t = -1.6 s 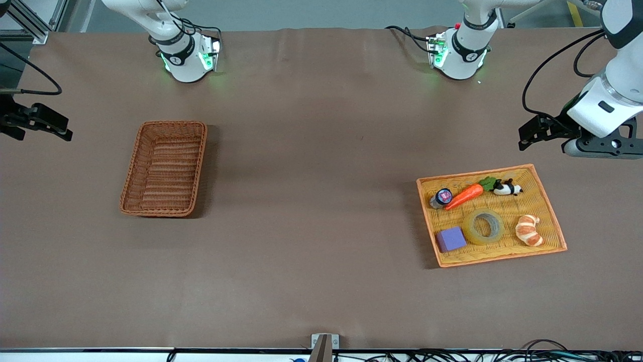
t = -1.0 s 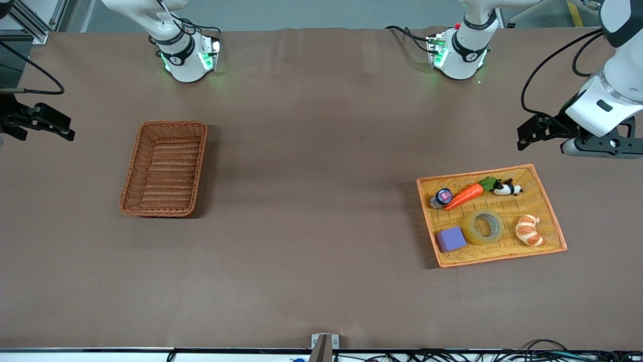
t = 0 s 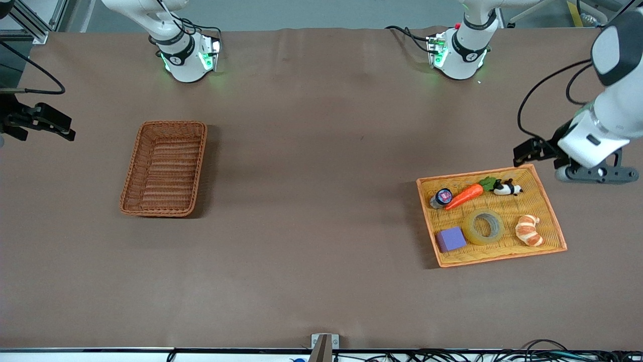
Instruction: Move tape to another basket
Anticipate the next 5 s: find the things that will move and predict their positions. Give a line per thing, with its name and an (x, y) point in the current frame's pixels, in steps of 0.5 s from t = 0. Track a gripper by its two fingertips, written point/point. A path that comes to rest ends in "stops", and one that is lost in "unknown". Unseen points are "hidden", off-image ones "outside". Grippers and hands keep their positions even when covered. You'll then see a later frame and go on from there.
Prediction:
yellowish tape roll: (483, 227) (483, 227) (483, 227) (483, 227) (483, 227) (483, 227) (449, 216) (412, 204) (375, 192) (342, 190) (310, 190)
robot's left gripper: (516, 164)/(553, 166) (504, 196)/(537, 196) (502, 220)/(530, 219) (494, 220)/(521, 218) (488, 218)/(514, 216) (487, 223)/(508, 221) (498, 228)/(504, 228) (501, 220)/(508, 220) (396, 194)/(403, 194) (325, 182)/(331, 182) (298, 180)/(303, 182)
robot's right gripper: (28, 136)/(72, 137) (28, 136)/(72, 137) (28, 136)/(72, 137) (28, 136)/(72, 137) (28, 136)/(72, 137) (28, 136)/(72, 137) (28, 136)/(72, 137) (28, 136)/(72, 137) (27, 137)/(71, 137) (69, 165)/(109, 162) (131, 190)/(166, 184)

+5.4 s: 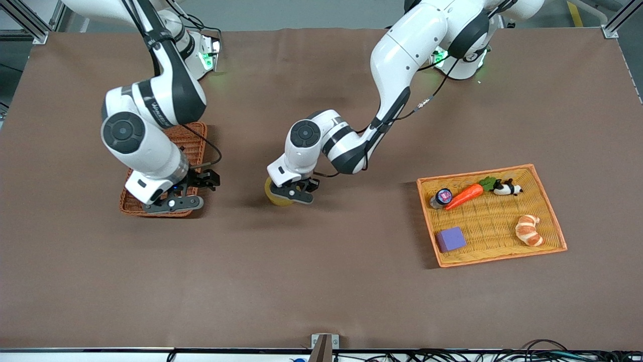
yellowish tape roll: (281, 189) (282, 189) (282, 189) (282, 189) (281, 190) (270, 192) (223, 186) (162, 175) stops
robot's left gripper: (288, 186)/(300, 189) (296, 189)/(324, 194) (354, 189)/(389, 192) (408, 189)/(446, 191) (473, 179)/(512, 178) (486, 157)/(526, 157) (486, 150)/(526, 150) (509, 148)/(548, 148) (511, 150)/(550, 148) (517, 151)/(556, 149) (521, 151)/(560, 149)
robot's right gripper: (179, 192)/(211, 188) (208, 194)/(238, 191) (248, 193)/(274, 189) (249, 198)/(275, 194) (254, 198)/(273, 196) (260, 198)/(266, 197) (206, 194)/(213, 194) (134, 176)/(141, 174) (147, 173)/(153, 172) (144, 176)/(156, 174) (112, 185)/(143, 181)

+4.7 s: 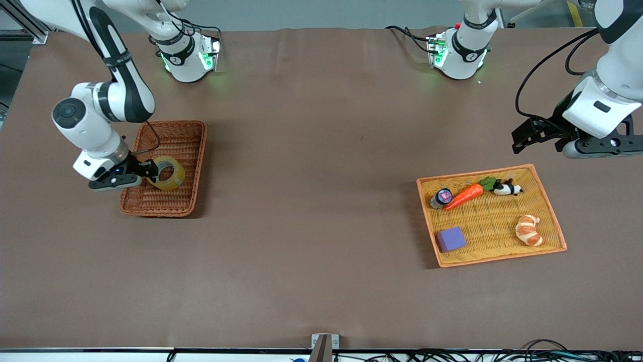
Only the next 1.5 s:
robot's right gripper: (131, 184)/(152, 180) (83, 180)/(120, 177) (23, 147)/(68, 147) (9, 131)/(53, 133)

